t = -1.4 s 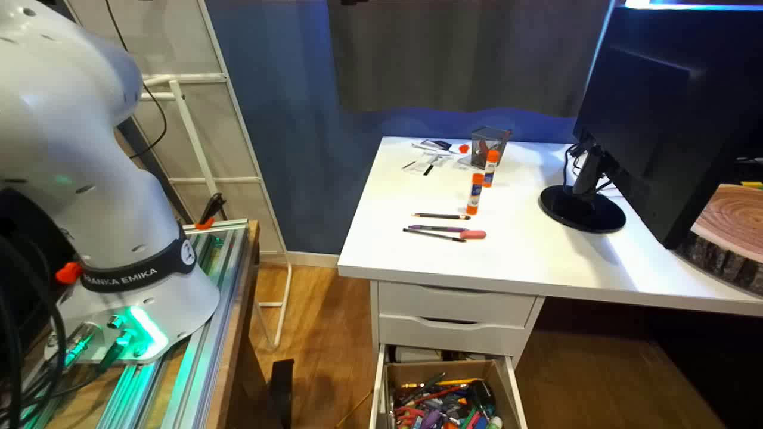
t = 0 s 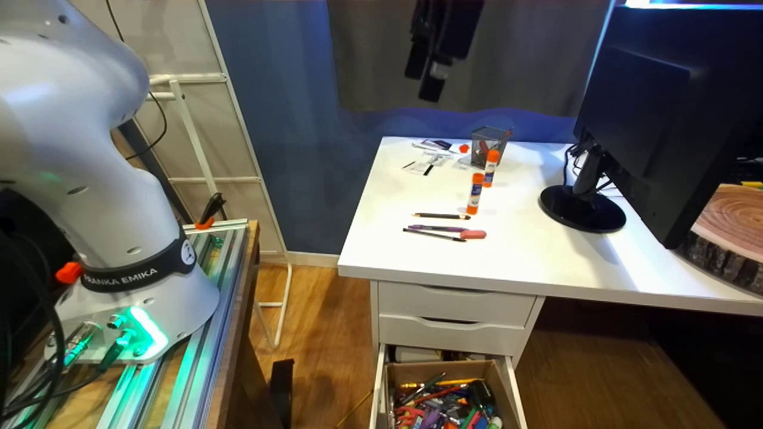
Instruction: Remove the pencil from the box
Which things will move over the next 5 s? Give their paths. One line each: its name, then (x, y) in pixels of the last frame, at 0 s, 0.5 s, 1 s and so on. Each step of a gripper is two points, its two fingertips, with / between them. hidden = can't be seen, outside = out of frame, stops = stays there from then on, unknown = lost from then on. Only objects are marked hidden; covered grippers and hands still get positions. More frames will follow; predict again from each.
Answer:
gripper: (431, 103)/(416, 84) (459, 210)/(441, 180) (468, 248)/(449, 215) (475, 253)/(456, 218) (462, 359)/(456, 309) (466, 396)/(466, 346) (464, 399)/(466, 349) (461, 428)/(469, 381) outside/(471, 389) outside/(456, 393) (450, 425)/(455, 406)

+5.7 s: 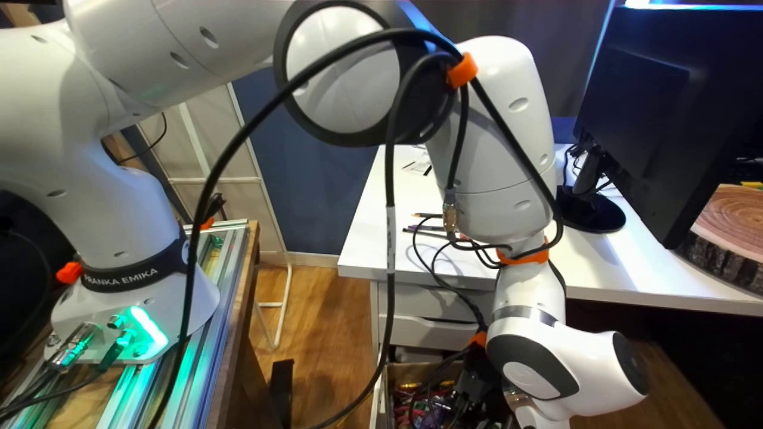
gripper: (453, 417)/(456, 411) (454, 419)/(456, 415) outside outside (457, 423)/(459, 419) (461, 424)/(464, 419) (475, 423)/(478, 418) (476, 400)/(478, 394) (475, 399)/(477, 393) (478, 379)/(480, 373) (460, 330)/(461, 323)

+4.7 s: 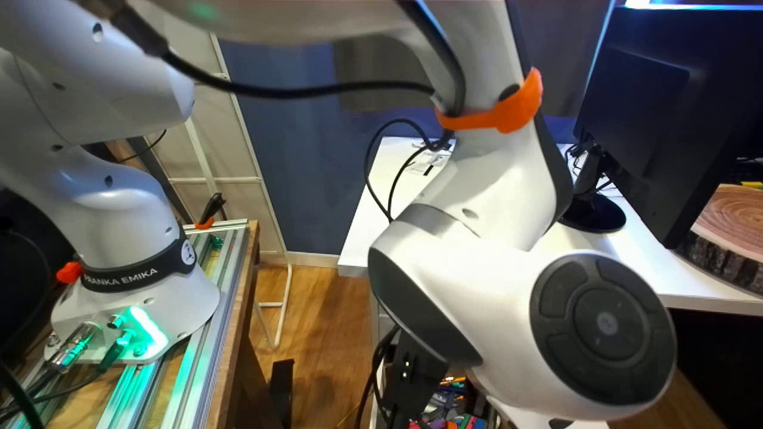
dark mechanical pencil: hidden (422, 260) (418, 236) (412, 200) (423, 186) (437, 177) (451, 168) (455, 191) (458, 214) (465, 225) (467, 228)
gripper: (472, 369)/(473, 363) (456, 300)/(456, 294) (440, 200)/(440, 194) (436, 195)/(435, 189) (439, 179)/(439, 174) (452, 149)/(453, 145) (480, 170)/(481, 166) (488, 200)/(489, 197) (492, 218)/(493, 215) (495, 228)/(495, 215) (487, 226)/(485, 199)

